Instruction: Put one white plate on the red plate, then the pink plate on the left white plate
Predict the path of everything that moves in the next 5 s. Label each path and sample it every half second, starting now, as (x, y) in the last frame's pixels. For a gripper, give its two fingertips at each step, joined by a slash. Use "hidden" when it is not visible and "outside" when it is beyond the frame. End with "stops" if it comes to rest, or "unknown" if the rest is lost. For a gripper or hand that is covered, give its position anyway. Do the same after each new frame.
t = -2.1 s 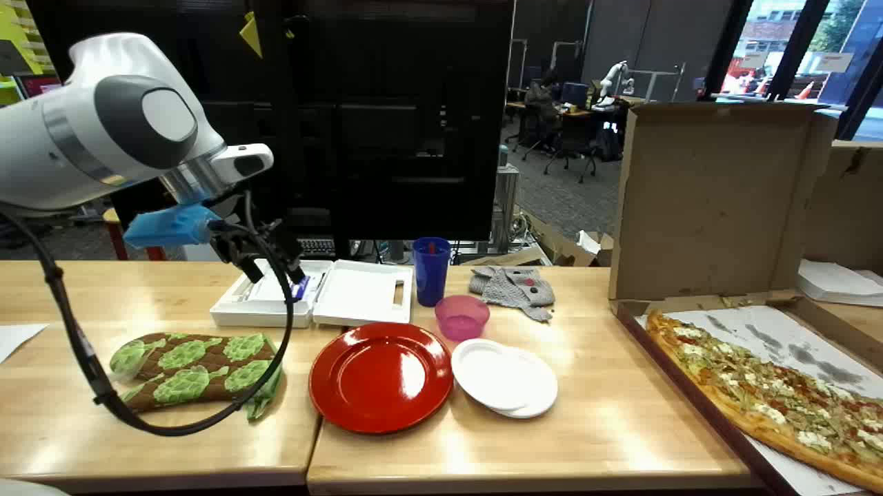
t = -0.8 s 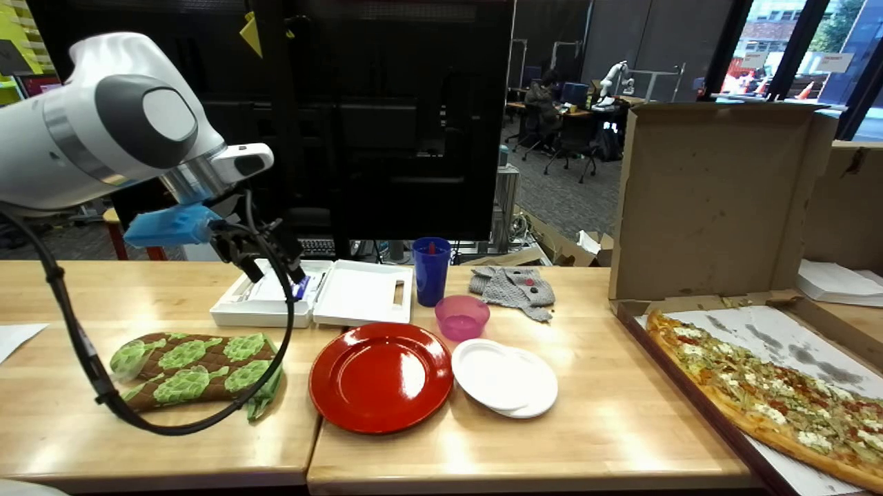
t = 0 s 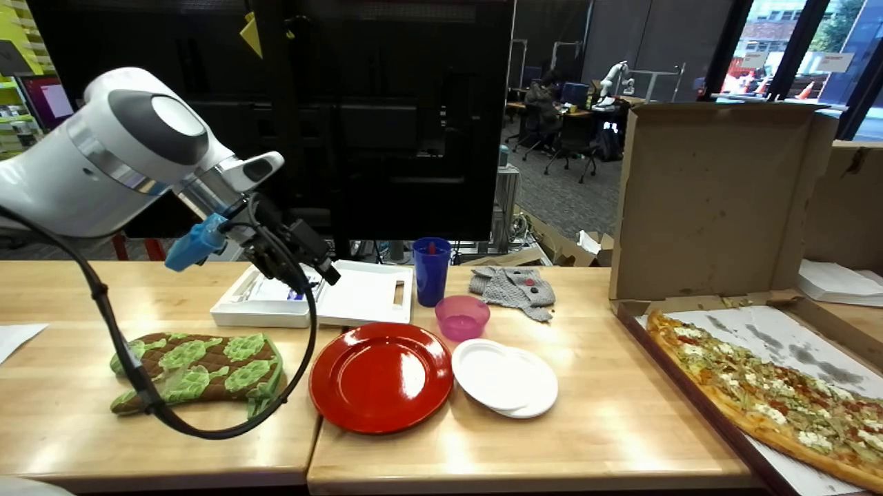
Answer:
gripper: (337, 282)/(306, 291) (364, 301)/(340, 310) (366, 305)/(344, 313) (392, 304)/(373, 316) (412, 323)/(391, 332) (439, 324)/(415, 336) (446, 345)/(418, 353) (461, 353)/(432, 361) (476, 351)/(447, 361) (476, 352)/(457, 358) (470, 354)/(468, 355)

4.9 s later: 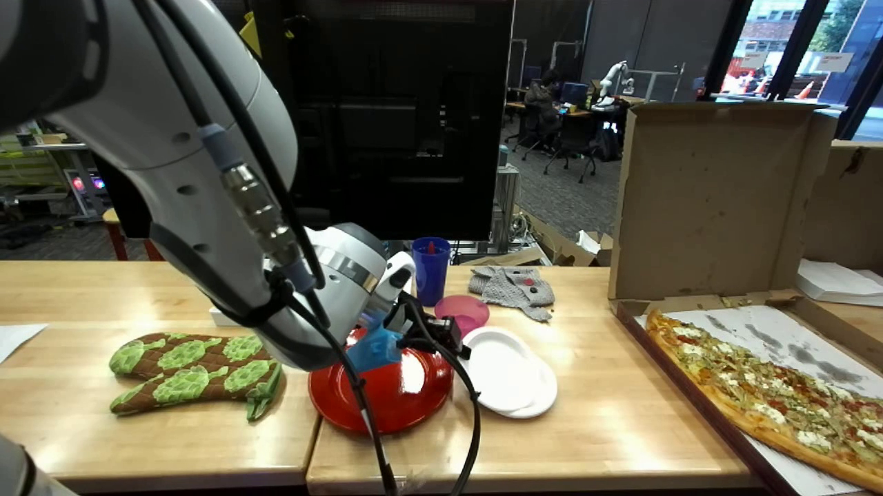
white paper plate: (499, 369) (504, 363) (486, 344) (442, 318) (408, 323) (396, 332) (391, 339) (385, 347) (390, 357) (394, 365) (392, 368)
gripper: (471, 354)/(465, 355) (472, 351)/(471, 351) (457, 338)/(456, 338) (407, 313)/(406, 314) (369, 311)/(368, 311) (356, 332)/(355, 333) (354, 340)/(353, 341) (352, 340)/(351, 341) (357, 344)/(356, 345) (364, 355)/(362, 356) (364, 353)/(355, 359)

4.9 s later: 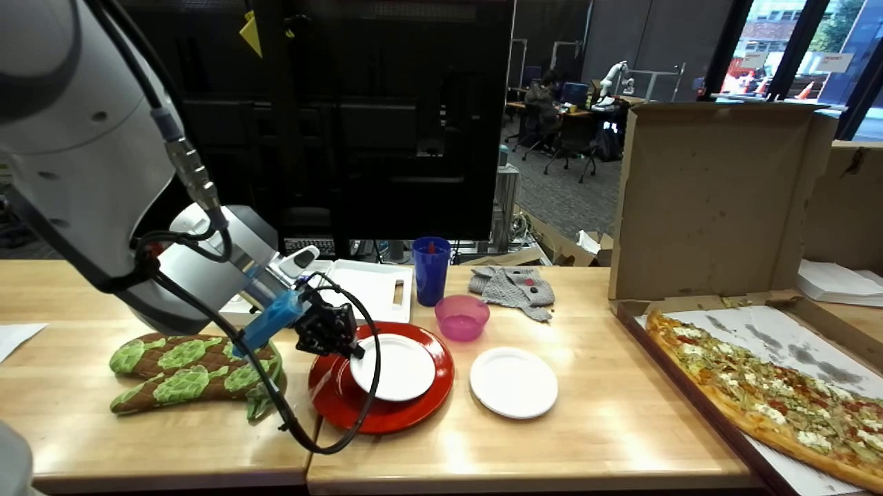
gripper: (364, 356)/(359, 359) (364, 345)/(342, 359) (363, 329)/(330, 349) (379, 303)/(346, 320) (417, 308)/(383, 319) (448, 312)/(413, 320) (447, 313)/(412, 320) (447, 326)/(411, 330) (464, 336)/(427, 336) (475, 345)/(439, 342) (487, 352)/(451, 348)

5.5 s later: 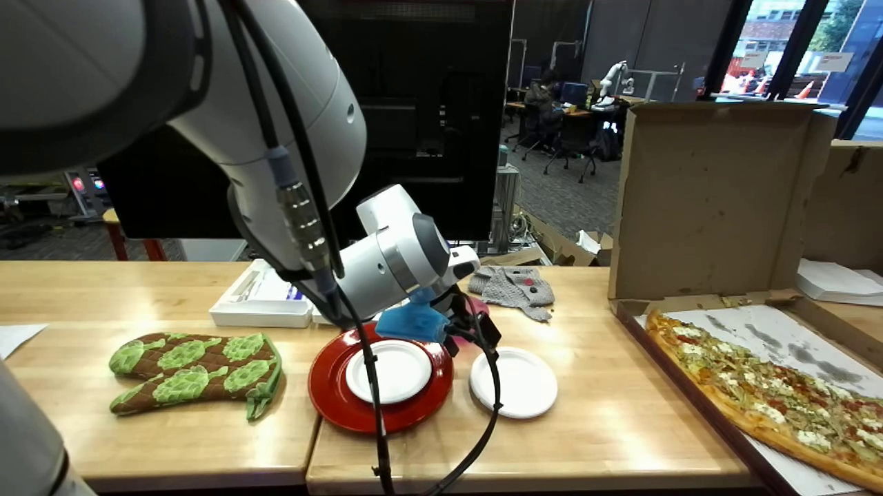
white paper plate: (513, 382) (513, 382) (513, 382) (513, 382) (513, 382) (513, 382) (513, 382) (513, 382) (513, 382) (522, 386) (534, 391)
gripper: (495, 360)/(458, 354) (498, 362)/(461, 357) (504, 359)/(467, 353) (503, 367)/(466, 361) (508, 368)/(471, 363) (513, 361)/(477, 357) (513, 361)/(477, 357) (512, 361)/(475, 359) (512, 365)/(475, 363) (507, 369)/(483, 368) (502, 363)/(500, 363)

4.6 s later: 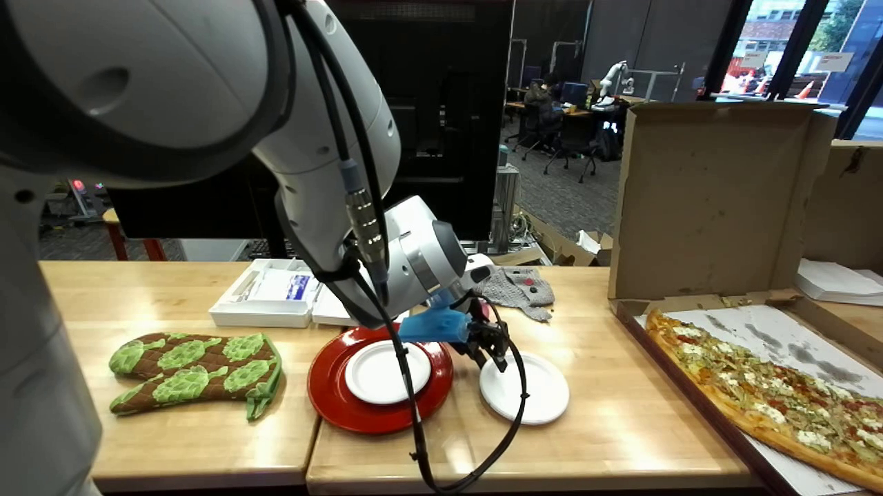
gripper: (506, 369)/(487, 368) (502, 362)/(501, 362) (504, 352)/(504, 352) (511, 343)/(505, 343) (529, 351)/(501, 346) (530, 350)/(489, 339) (514, 340)/(473, 331) (503, 325)/(463, 316) (497, 319)/(458, 306) stops

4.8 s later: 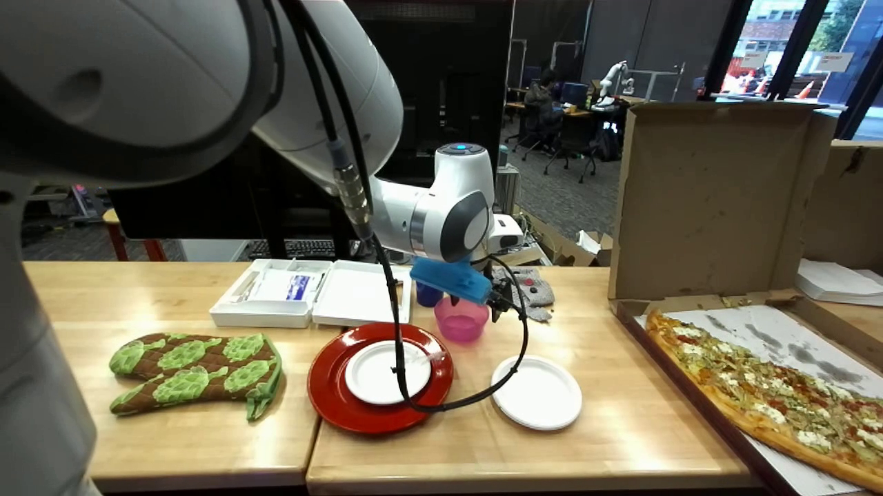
gripper: (495, 319)/(457, 305) (495, 325)/(459, 310) (497, 329)/(461, 312) (497, 331)/(461, 314) (489, 330)/(471, 322) (482, 324)/(481, 323) (484, 323)/(482, 322) (485, 324)/(484, 323) (487, 324)/(485, 324) (487, 318)/(486, 317) (481, 311)/(479, 311)

